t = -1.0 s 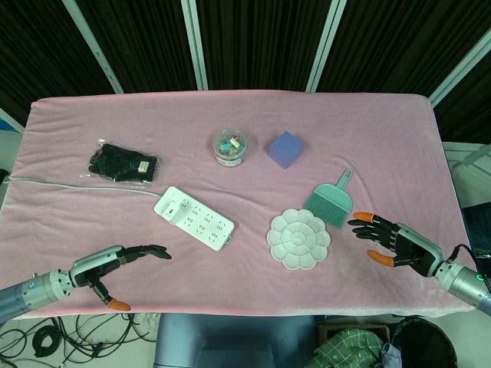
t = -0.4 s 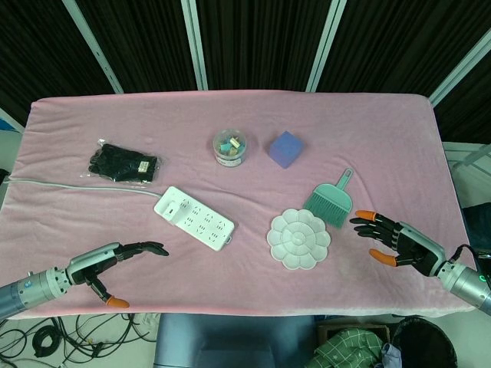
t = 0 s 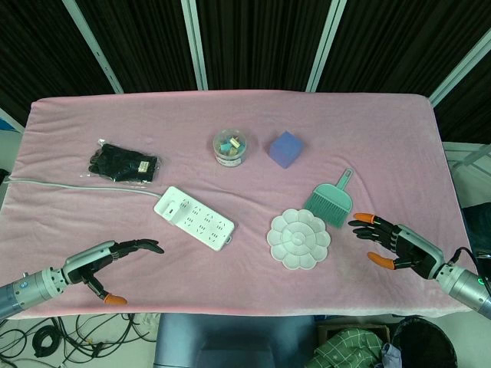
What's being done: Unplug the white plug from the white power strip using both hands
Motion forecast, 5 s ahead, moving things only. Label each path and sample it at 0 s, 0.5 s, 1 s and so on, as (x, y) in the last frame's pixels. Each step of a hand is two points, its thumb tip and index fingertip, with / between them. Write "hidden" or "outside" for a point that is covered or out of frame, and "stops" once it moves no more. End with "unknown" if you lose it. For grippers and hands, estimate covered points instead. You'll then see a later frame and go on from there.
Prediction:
left robot hand: (127, 302)/(164, 252) (134, 297)/(163, 248) (133, 265)/(155, 218) (126, 249)/(140, 202) (128, 248)/(143, 204) (139, 241)/(155, 198) (151, 237)/(170, 196) (163, 233)/(182, 197) (172, 230)/(190, 200) (177, 225)/(190, 205) (175, 225)/(188, 206)
right robot hand: (367, 254)/(354, 215) (363, 254)/(351, 215) (341, 244)/(321, 219) (272, 251)/(251, 230) (234, 251)/(211, 228) (220, 250)/(197, 228) (223, 251)/(201, 227) (224, 251)/(202, 228) (225, 251)/(203, 228) stops

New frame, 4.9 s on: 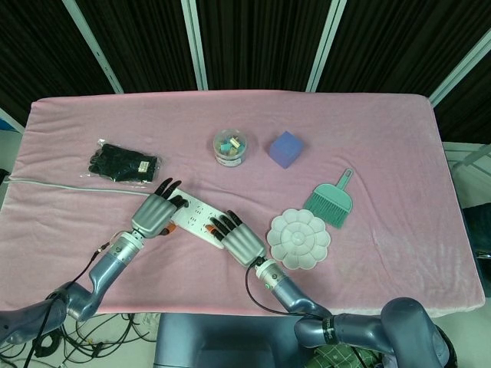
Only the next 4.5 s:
white plug: (173, 212) (174, 212) (175, 212) (176, 211) (178, 209) (180, 202) (163, 205) (126, 228) (108, 238) (143, 259)
left robot hand: (175, 225)/(188, 205) (175, 225)/(188, 206) (176, 225)/(189, 207) (176, 224)/(189, 207) (177, 222)/(189, 203) (180, 215)/(191, 195) (162, 217)/(173, 197) (126, 241)/(137, 221) (105, 248)/(119, 229) (97, 255)/(118, 213)
right robot hand: (228, 250)/(206, 226) (229, 250)/(207, 226) (230, 250)/(208, 226) (230, 250)/(208, 226) (230, 250)/(208, 225) (230, 250)/(208, 227) (231, 247)/(209, 222) (246, 226)/(224, 197) (325, 194)/(311, 162) (384, 200)/(383, 156)

